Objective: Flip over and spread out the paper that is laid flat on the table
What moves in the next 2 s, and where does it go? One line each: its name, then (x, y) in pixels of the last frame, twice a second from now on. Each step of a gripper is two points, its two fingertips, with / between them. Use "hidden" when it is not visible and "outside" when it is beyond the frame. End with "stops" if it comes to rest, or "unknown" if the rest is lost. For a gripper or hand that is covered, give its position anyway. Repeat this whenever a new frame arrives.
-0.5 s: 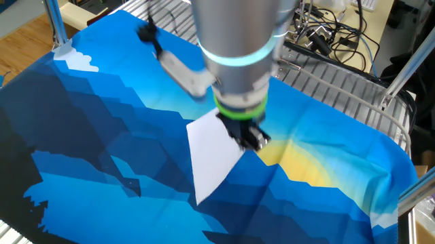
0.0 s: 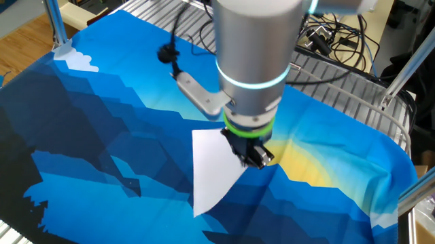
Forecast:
white sheet of paper: (217, 165) (214, 178) stops
gripper: (246, 165)/(246, 165) (251, 176)/(241, 166) (242, 172)/(238, 168) (219, 155)/(219, 155) (219, 146)/(219, 146)

